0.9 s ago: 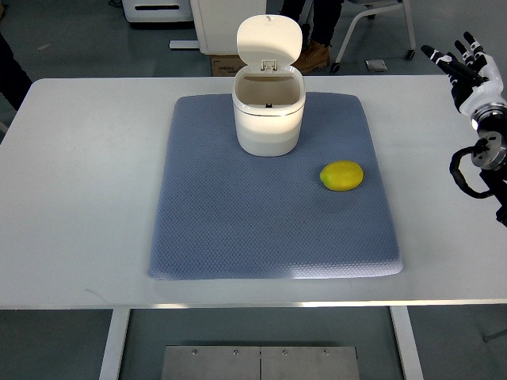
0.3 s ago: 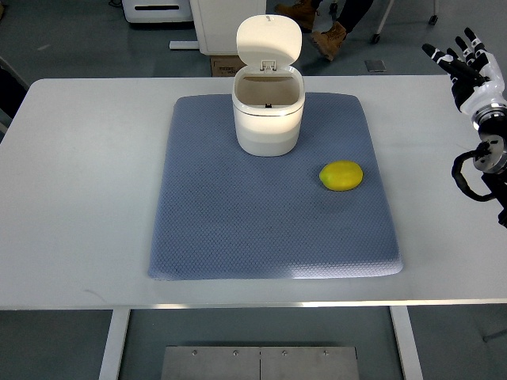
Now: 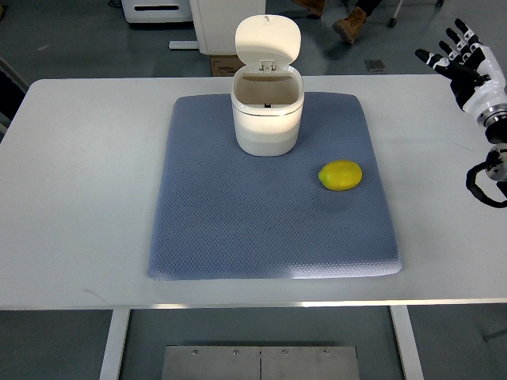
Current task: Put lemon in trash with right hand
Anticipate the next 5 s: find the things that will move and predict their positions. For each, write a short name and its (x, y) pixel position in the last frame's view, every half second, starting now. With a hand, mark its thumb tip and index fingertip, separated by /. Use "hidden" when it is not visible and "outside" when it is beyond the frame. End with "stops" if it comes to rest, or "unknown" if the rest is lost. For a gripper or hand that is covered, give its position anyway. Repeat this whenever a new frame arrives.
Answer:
yellow lemon: (341, 176) (341, 176) (341, 176) (341, 176) (341, 176) (340, 176) (347, 163) (388, 121) (408, 85) (368, 66) (296, 68)
black and white robot hand: (416, 52)/(457, 20) (398, 105)/(417, 50) (382, 163)/(379, 92) (353, 187)/(340, 123) (340, 194)/(322, 147) (336, 191)/(321, 160) (341, 177)/(330, 150) (380, 135)/(371, 106) (398, 100)/(391, 69) (358, 80)/(351, 49) (287, 81)/(280, 51)

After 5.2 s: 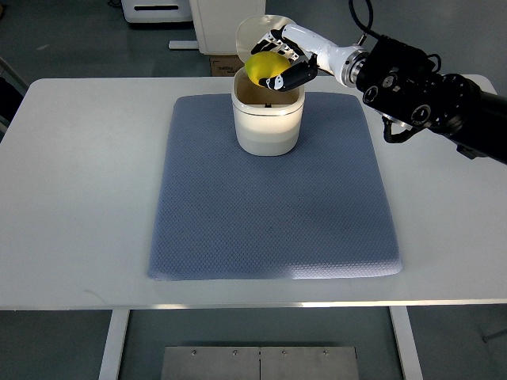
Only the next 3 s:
yellow lemon: (268, 69) (275, 86) (268, 96) (266, 109) (279, 110) hidden hidden
black and white robot hand: (259, 82)/(252, 52) (268, 97)/(260, 67) (274, 98)/(266, 54) (304, 95)/(299, 29) (350, 86)/(356, 22) (376, 81)/(396, 44) (401, 75)/(436, 66)

